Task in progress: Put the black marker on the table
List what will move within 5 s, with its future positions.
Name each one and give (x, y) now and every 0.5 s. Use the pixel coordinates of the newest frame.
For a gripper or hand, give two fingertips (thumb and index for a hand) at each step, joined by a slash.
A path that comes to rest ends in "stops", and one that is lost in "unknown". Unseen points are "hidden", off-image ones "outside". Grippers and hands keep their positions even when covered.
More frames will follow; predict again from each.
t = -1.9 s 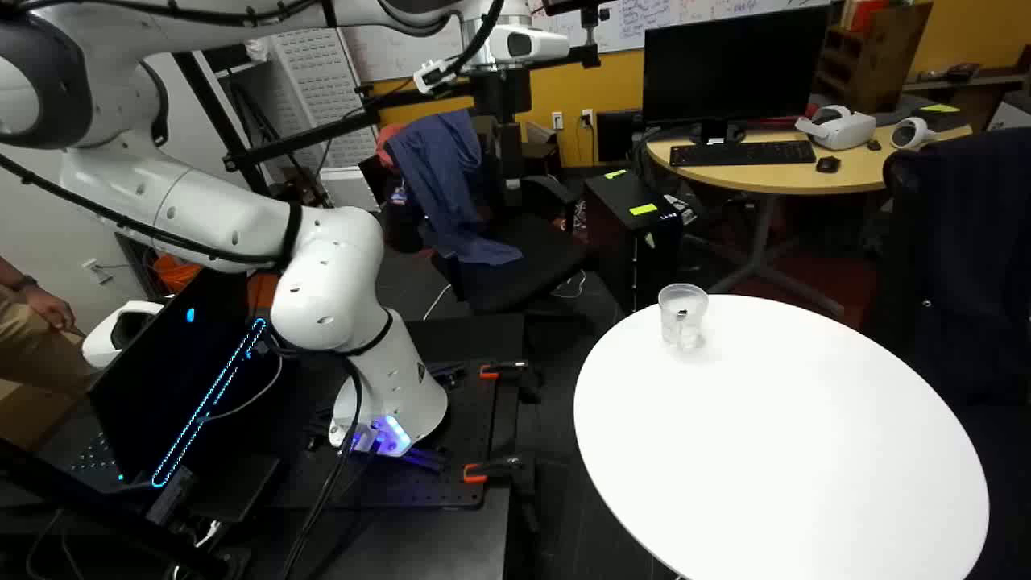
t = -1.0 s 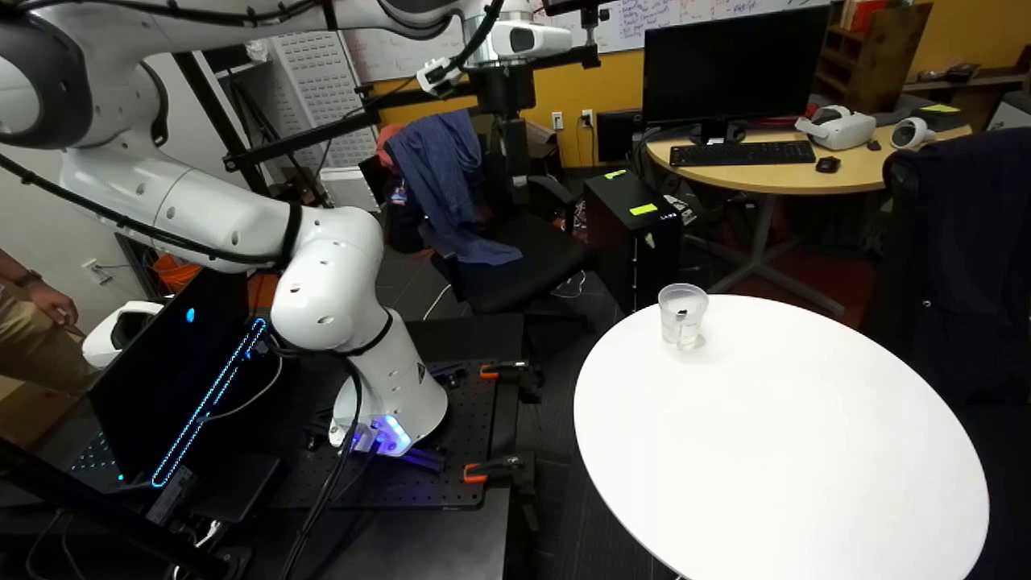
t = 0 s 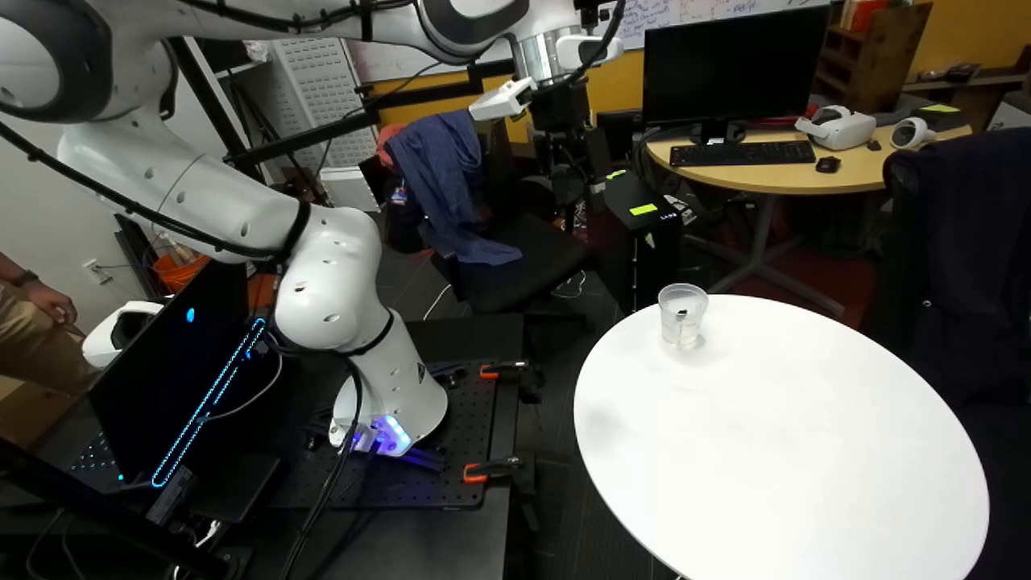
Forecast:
human hand: (74, 313)/(71, 325) (74, 310)/(70, 323) (73, 308)/(70, 321) (72, 304)/(68, 317) (74, 292)/(69, 304) (78, 287)/(73, 300) (80, 299)/(75, 312) (80, 310)/(74, 323) stops
gripper: (600, 209)/(566, 202) (630, 219)/(585, 214) (651, 229)/(601, 224) (673, 235)/(620, 233) (690, 241)/(637, 240) (705, 248)/(652, 245) (713, 263)/(661, 258) (712, 265)/(661, 259) (712, 268)/(661, 262) (703, 281)/(662, 277) (703, 287)/(665, 286)

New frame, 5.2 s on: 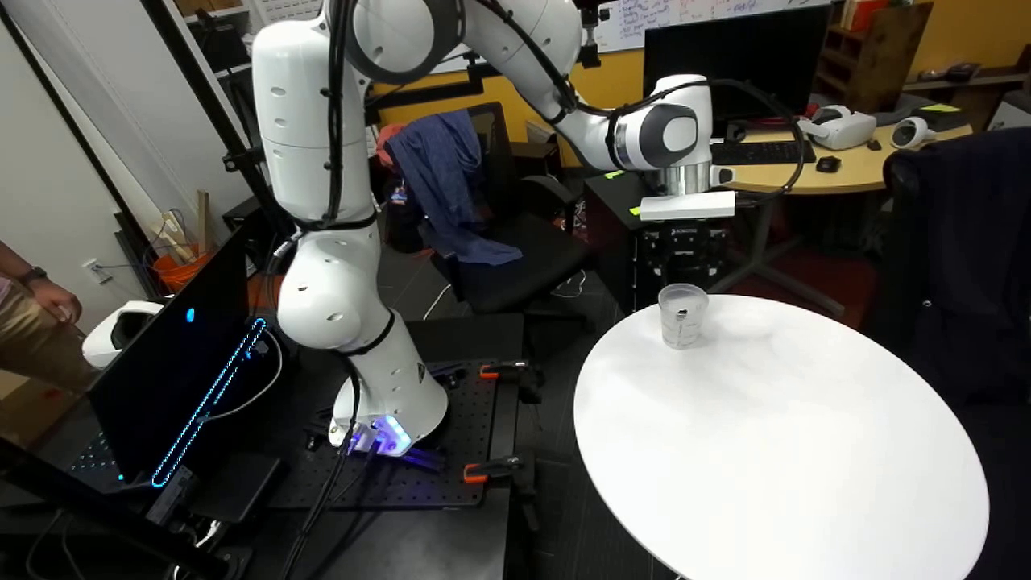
gripper: (706, 285)/(666, 285) (697, 287)/(672, 288) (696, 290)/(672, 291) (696, 294)/(675, 294) (698, 297)/(679, 297) (699, 302)/(683, 302) (700, 306)/(681, 305) (698, 310)/(680, 308) (696, 312)/(678, 311) (693, 314)/(676, 312) (686, 318)/(678, 317)

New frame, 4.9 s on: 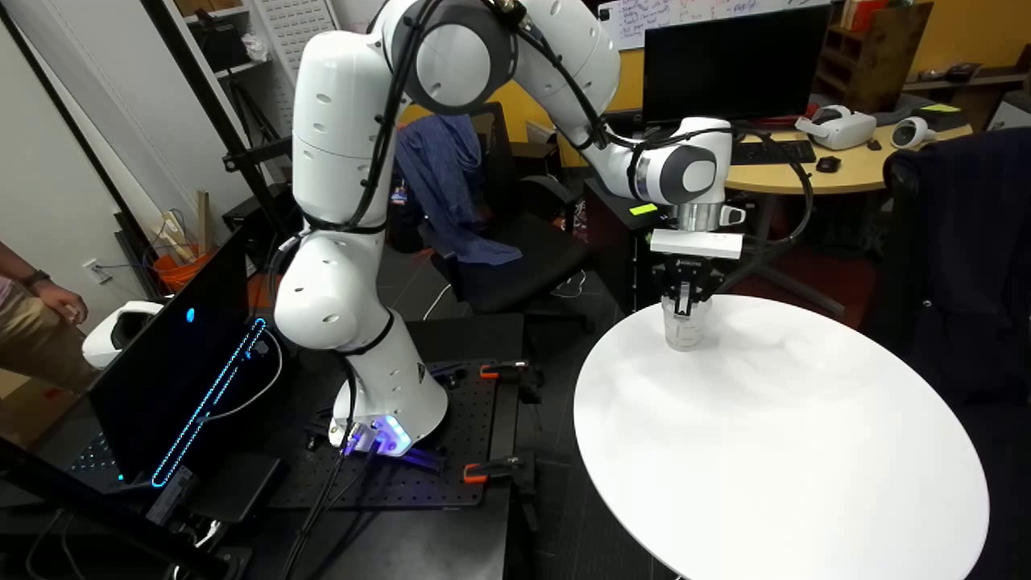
black marker: (681, 327) (680, 327) (681, 322) (681, 317) (679, 297) (681, 282) (694, 285) (716, 302) (737, 316) (757, 330) (777, 343)
gripper: (687, 317)/(678, 316) (686, 319)/(677, 317) (687, 316)/(679, 315) (687, 308)/(679, 307) (683, 292)/(674, 291) (686, 277)/(677, 276) (692, 273)/(682, 273) (712, 291)/(703, 290) (743, 319)/(733, 317) (767, 342)/(757, 339) (788, 351)/(778, 347)

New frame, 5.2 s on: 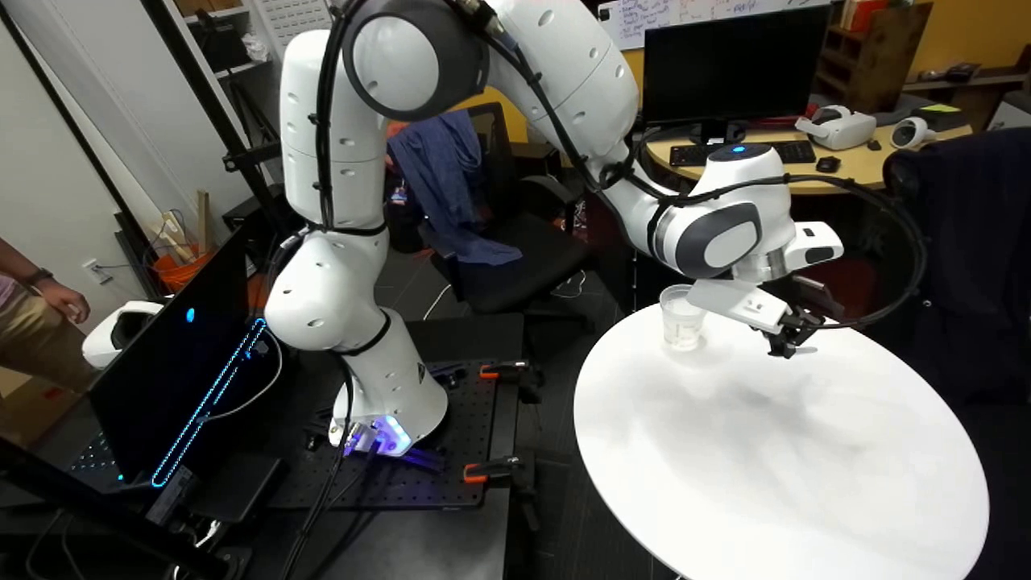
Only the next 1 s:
black marker: (784, 348) (778, 364) (775, 374)

